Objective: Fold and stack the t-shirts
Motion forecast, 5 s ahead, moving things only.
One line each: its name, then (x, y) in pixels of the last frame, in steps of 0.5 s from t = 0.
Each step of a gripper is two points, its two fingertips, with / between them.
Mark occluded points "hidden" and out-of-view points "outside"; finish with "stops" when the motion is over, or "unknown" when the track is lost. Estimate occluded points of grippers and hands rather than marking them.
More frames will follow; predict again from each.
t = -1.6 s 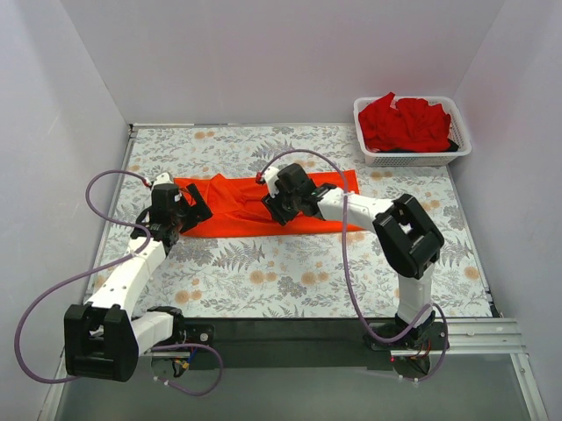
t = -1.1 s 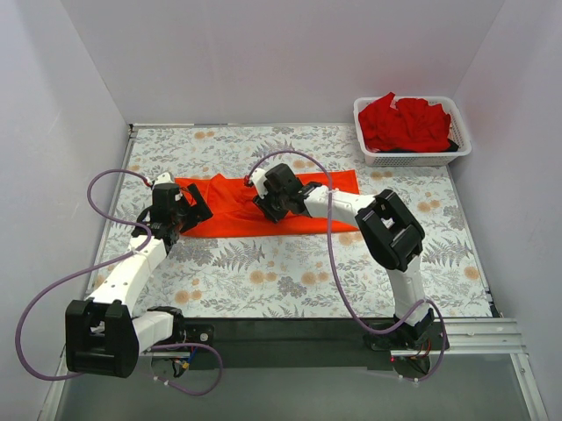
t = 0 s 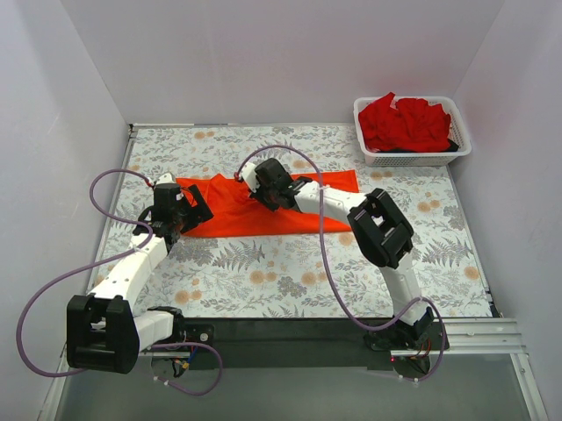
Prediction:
robot's left gripper: (195, 228)/(206, 204) (195, 228)/(206, 204) (188, 234)/(199, 209) (186, 224)/(199, 198) (191, 217)/(213, 200) (194, 217)/(208, 209) (196, 214)/(196, 214) (182, 208)/(182, 207) (168, 213)/(179, 193) (175, 235)/(178, 216) (185, 235)/(186, 219)
robot's right gripper: (266, 200)/(267, 200) (269, 202)/(274, 194) (316, 194)/(325, 189) (331, 214)/(339, 213) (327, 217)/(334, 217) (338, 211)/(345, 212) (344, 213)/(351, 214) (346, 210)/(352, 212) (350, 211)/(356, 213) (351, 211)/(358, 213) (353, 216)/(360, 218)

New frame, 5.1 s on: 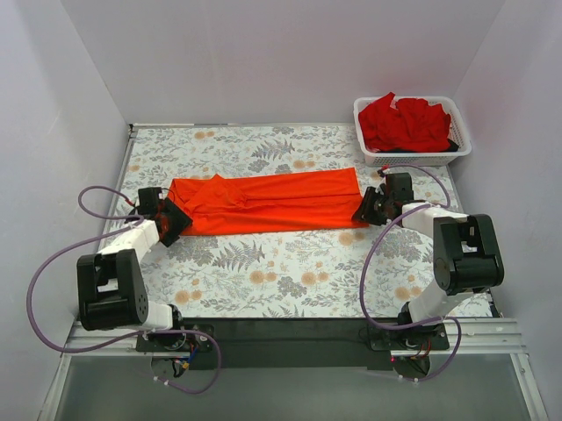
orange t-shirt: (267, 203) (267, 203) (272, 208) (275, 210) stops
robot's left gripper: (185, 235)/(187, 220) (185, 224)/(185, 224) (186, 245)/(186, 239) (178, 236)/(179, 223) (197, 223)/(198, 212) (201, 245)/(202, 241) (192, 242)/(191, 229) (191, 230)/(192, 220) (185, 245)/(185, 239) (180, 247)/(180, 239) (180, 247)/(180, 239)
robot's right gripper: (354, 216)/(360, 218) (359, 216)/(365, 219) (365, 217)/(371, 221) (343, 212)/(351, 214) (266, 201)/(272, 199) (251, 213)/(256, 211) (258, 206)/(264, 205) (251, 198)/(257, 198) (252, 203)/(254, 203) (253, 201)/(253, 201) (251, 194)/(251, 194)

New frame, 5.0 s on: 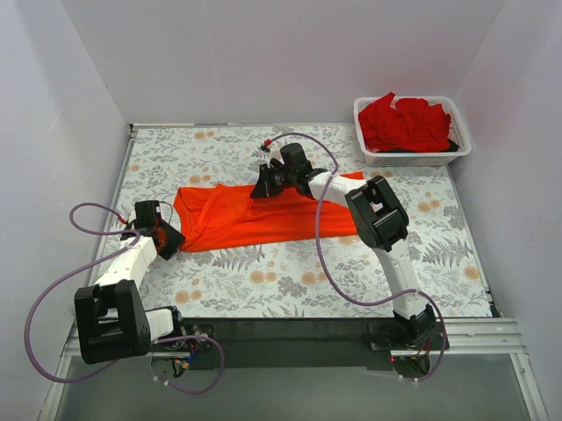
orange t-shirt: (275, 212) (275, 212) (275, 212) (275, 212) (279, 212) (282, 211) (283, 211) (289, 211) (296, 211) (302, 210) (302, 210)
robot's left gripper: (180, 247)/(180, 239) (178, 250)/(179, 227) (192, 239)/(202, 217) (196, 235)/(204, 222) (197, 231)/(197, 231) (184, 232)/(188, 224) (191, 230)/(198, 214) (208, 238)/(216, 226) (220, 242)/(225, 236) (209, 240)/(211, 237) (211, 249)/(217, 235)
robot's right gripper: (251, 194)/(251, 194) (252, 191)/(256, 190) (279, 193)/(287, 191) (335, 215)/(343, 216) (343, 213)/(350, 216) (346, 213)/(352, 216) (346, 213)/(353, 216) (358, 210)/(364, 213) (368, 208)/(374, 212) stops

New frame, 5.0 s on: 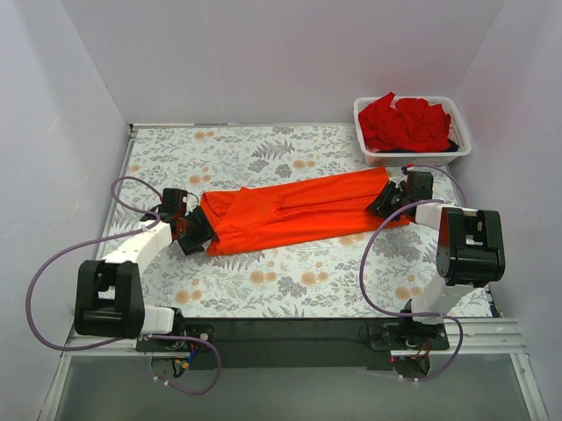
orange t-shirt: (302, 210) (302, 211) (302, 211) (301, 211) (300, 212) (300, 212) (300, 211) (289, 222) (279, 224) (276, 218) (277, 218)
robot's left gripper: (211, 249)/(217, 234) (210, 249)/(212, 232) (212, 255)/(212, 249) (203, 249)/(203, 248) (191, 234)/(192, 216) (221, 215)/(227, 200) (229, 225)/(235, 213) (227, 201)/(235, 189) (223, 169)/(236, 157) (221, 157)/(234, 139) (240, 184)/(252, 166)
robot's right gripper: (368, 208)/(374, 212) (369, 208)/(375, 212) (369, 208)/(375, 212) (369, 209)/(375, 212) (365, 216)/(374, 220) (347, 227)/(356, 226) (339, 231)/(348, 229) (307, 261)/(315, 257) (258, 270)/(267, 262) (298, 256)/(311, 245) (306, 261)/(320, 251)

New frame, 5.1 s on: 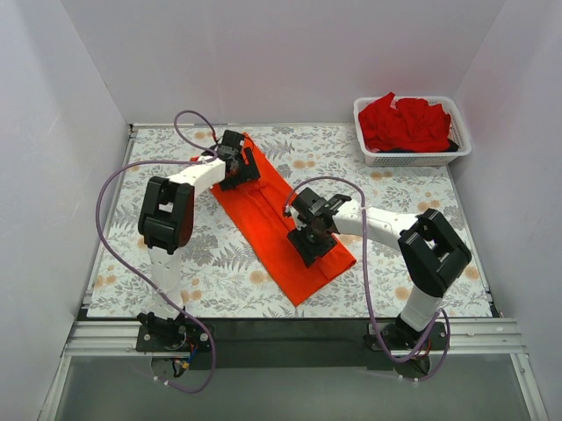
orange t-shirt: (278, 218) (275, 209) (274, 203) (274, 203) (274, 203) (274, 203) (274, 203) (274, 203) (273, 211) (270, 201) (268, 190)
robot's left gripper: (241, 190)/(253, 173) (249, 176)/(263, 160) (259, 166)/(276, 148) (241, 171)/(256, 150) (236, 265)/(251, 245) (244, 274)/(256, 254) (249, 280)/(257, 268) (255, 278)/(258, 275) (253, 291)/(253, 291) (251, 263)/(251, 263) (239, 217)/(239, 217)
robot's right gripper: (306, 266)/(319, 256) (290, 275)/(303, 266) (281, 269)/(293, 261) (313, 255)/(328, 250) (316, 260)/(327, 259) (319, 268)/(325, 268) (322, 269)/(322, 269) (321, 269)/(321, 269) (325, 278)/(325, 278) (318, 242)/(318, 242) (307, 203)/(307, 203)

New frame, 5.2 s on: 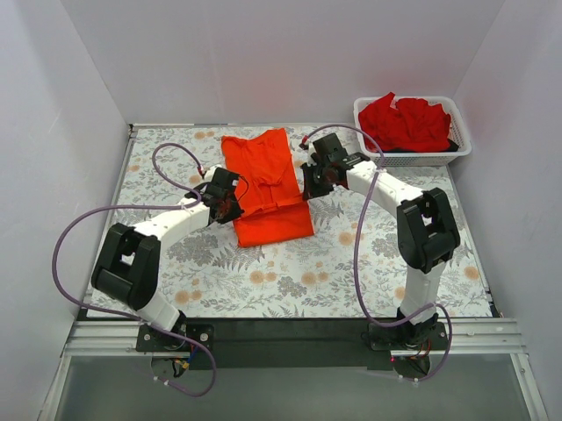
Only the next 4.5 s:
robot's left gripper: (237, 213)/(237, 213) (235, 201)/(235, 201) (234, 196)/(234, 196) (235, 196)/(235, 196) (234, 198)/(235, 195) (229, 192)/(237, 177) (258, 223)/(259, 221) (259, 230)/(261, 228) (253, 229)/(258, 222) (243, 223)/(244, 221)
robot's right gripper: (305, 196)/(305, 196) (302, 188)/(302, 188) (301, 185)/(301, 185) (302, 185)/(302, 185) (301, 185)/(302, 185) (296, 177)/(305, 175) (276, 194)/(277, 194) (277, 181)/(278, 181) (287, 165)/(292, 163) (289, 214)/(293, 214)

